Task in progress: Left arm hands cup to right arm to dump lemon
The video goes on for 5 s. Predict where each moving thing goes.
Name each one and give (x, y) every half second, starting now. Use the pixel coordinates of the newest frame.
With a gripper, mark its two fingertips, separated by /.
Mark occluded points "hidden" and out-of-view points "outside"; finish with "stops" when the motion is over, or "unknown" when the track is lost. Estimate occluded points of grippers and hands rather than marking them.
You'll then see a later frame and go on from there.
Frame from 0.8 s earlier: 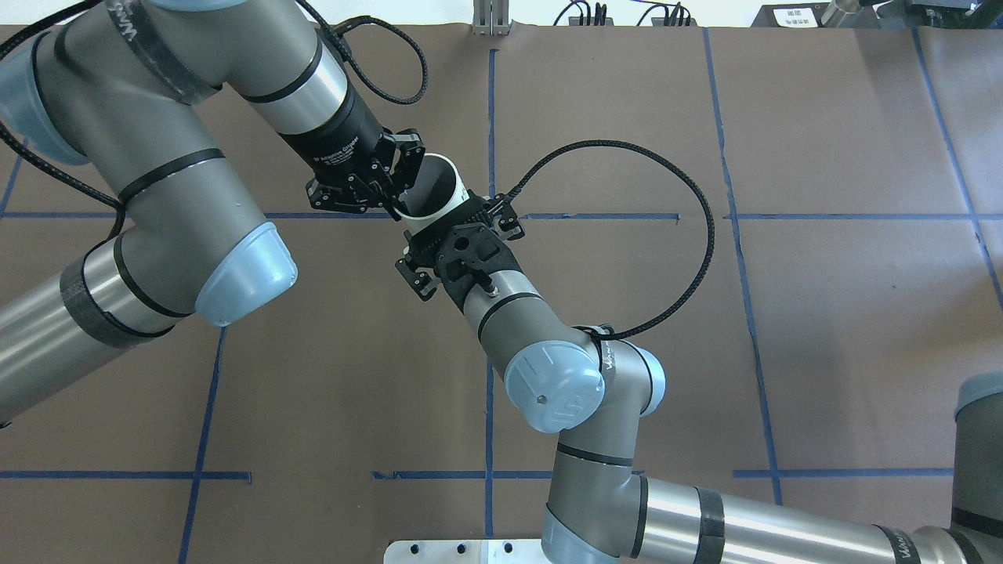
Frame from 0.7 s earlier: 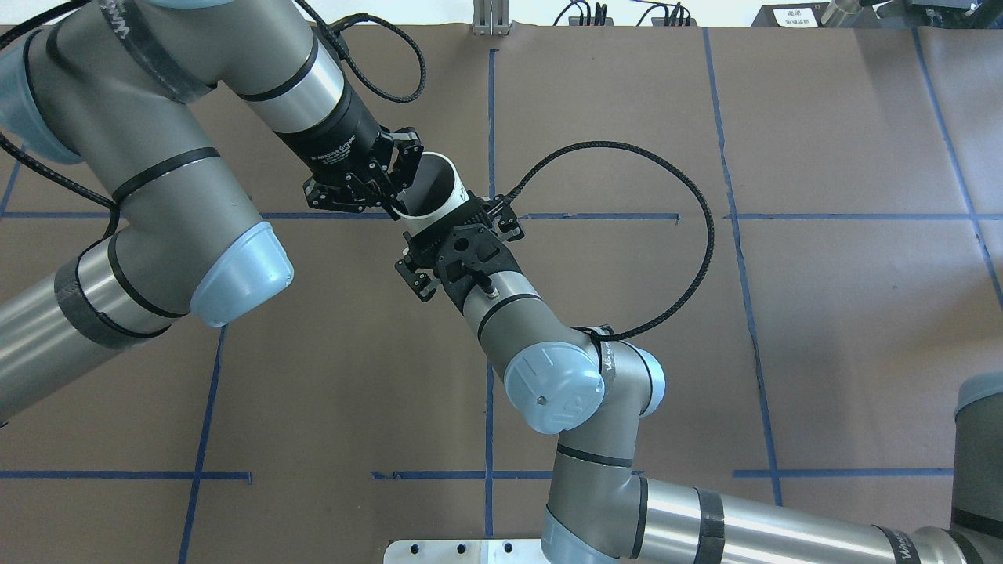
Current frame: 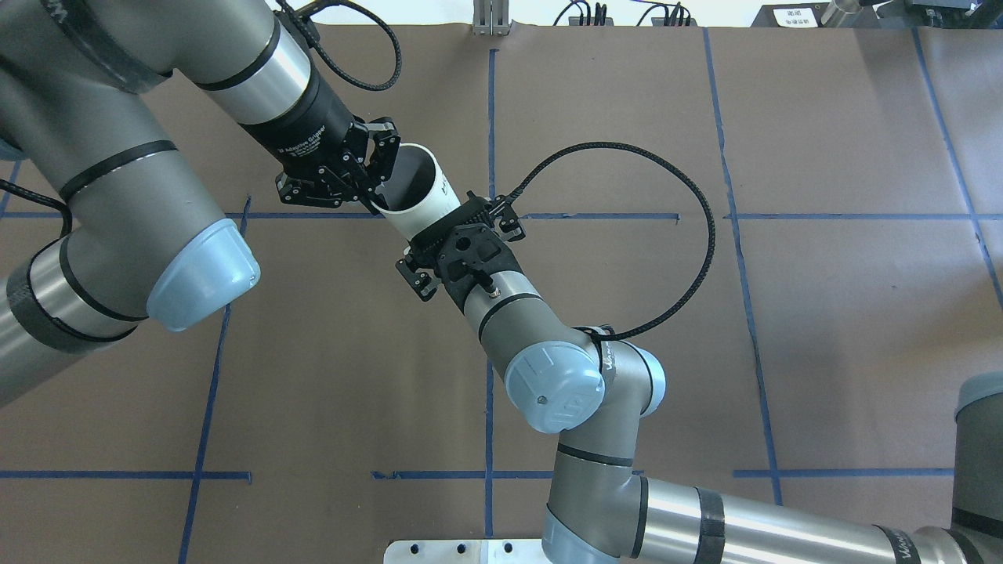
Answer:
white mug: (420, 190) (337, 165) (250, 158) (156, 188) (79, 225) (67, 261) (85, 281) (96, 289) stops
robot's left gripper: (379, 207)/(381, 206) (302, 177)/(305, 175) (185, 145)/(189, 145) (84, 167)/(87, 168) (35, 218)/(38, 218) (3, 258)/(6, 258) (46, 282)/(48, 282) (56, 284)/(62, 285) (36, 277)/(80, 280) outside outside
robot's right gripper: (410, 235)/(467, 198) (415, 237)/(472, 200) (433, 222)/(488, 187) (500, 194)/(552, 164) (582, 165)/(633, 140) (707, 136)/(759, 126) (843, 150)/(891, 135) (908, 160)/(962, 146) (932, 178)/(989, 164) outside outside

